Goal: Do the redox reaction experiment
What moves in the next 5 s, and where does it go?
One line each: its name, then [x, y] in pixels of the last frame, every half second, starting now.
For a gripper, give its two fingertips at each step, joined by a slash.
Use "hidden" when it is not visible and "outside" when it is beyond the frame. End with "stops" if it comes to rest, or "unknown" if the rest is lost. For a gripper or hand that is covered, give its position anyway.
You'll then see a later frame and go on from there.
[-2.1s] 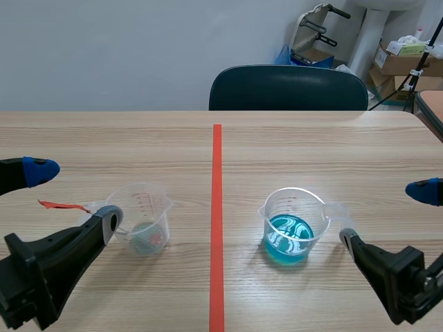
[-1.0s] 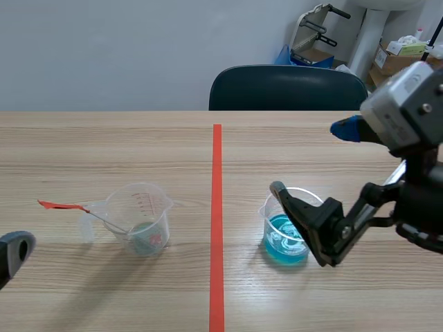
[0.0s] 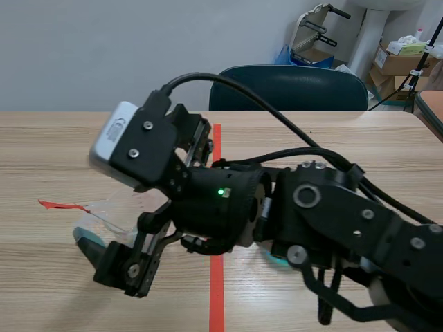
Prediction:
metal strip with red tape tab: [97, 217] [97, 217] [105, 212] hidden [106, 197] [101, 147] [80, 133] stops
robot's right gripper: [83, 224]/[131, 145] [53, 213]/[103, 139] [69, 190]/[92, 155] [80, 172]/[81, 171] [70, 148]/[71, 146] [47, 85]/[48, 83] [27, 54]/[28, 52] stops

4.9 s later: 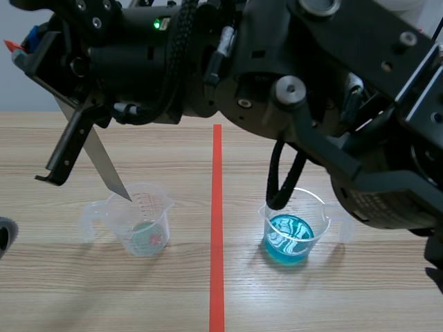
metal strip with red tape tab: [81, 132] [81, 132] [81, 132] [110, 126] [144, 119] [238, 124] [293, 140] [303, 145] stops
robot's right gripper: [27, 54]/[28, 52] [27, 54]/[28, 52] [27, 54]/[28, 52] [27, 54]/[28, 52] [96, 39]/[97, 37] [231, 51]/[232, 49] [297, 71]/[297, 69] [310, 79]/[310, 77] [310, 77]/[310, 75] stops

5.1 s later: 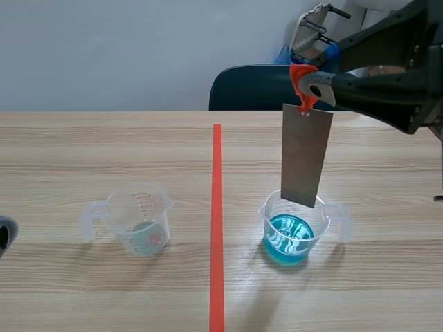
robot's left gripper: outside outside outside outside outside outside [19, 188]/[19, 188] [157, 181]/[157, 181] [223, 184]/[223, 184] [262, 208]/[262, 208] [267, 206]/[267, 206]
robot's right gripper: [310, 76]/[311, 73] [306, 73]/[307, 70] [306, 73]/[307, 70] [306, 73]/[307, 70] [306, 73]/[307, 70] [306, 73]/[307, 70] [310, 85]/[310, 83] [319, 87]/[319, 85] stops

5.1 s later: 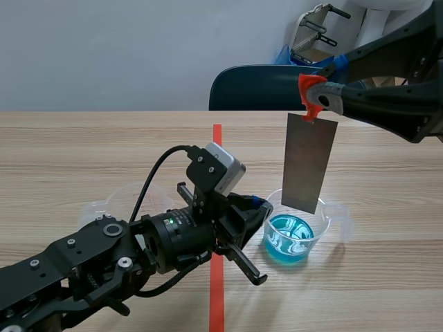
metal strip with red tape tab: [308, 151] [308, 151] [308, 151] [308, 151] [308, 151] [308, 151] [308, 151] [308, 151] [307, 150] [308, 154] [309, 161]
robot's left gripper: [266, 207]/[266, 207] [220, 238]/[220, 238] [167, 224]/[220, 282] [163, 222]/[217, 278] stops

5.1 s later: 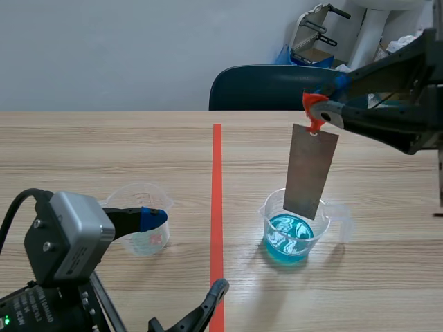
metal strip with red tape tab: [309, 163] [306, 189] [303, 206] stops
robot's right gripper: [321, 102]/[321, 100] [317, 140]/[317, 139] [315, 174]/[315, 173] [315, 171]/[315, 169] stops

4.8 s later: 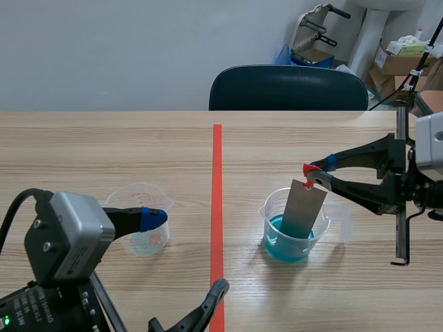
metal strip with red tape tab: [302, 207] [302, 207] [302, 207] [302, 207] [302, 207] [302, 207] [302, 207] [302, 207] [302, 207] [303, 206] [314, 186]
robot's right gripper: [315, 171]/[315, 169] [315, 171]/[315, 169] [315, 171]/[315, 169] [315, 171]/[315, 169] [315, 171]/[315, 169] [315, 171]/[315, 169] [315, 171]/[315, 169] [315, 171]/[315, 169] [315, 171]/[315, 169] [315, 171]/[316, 169] [341, 140]/[342, 139]

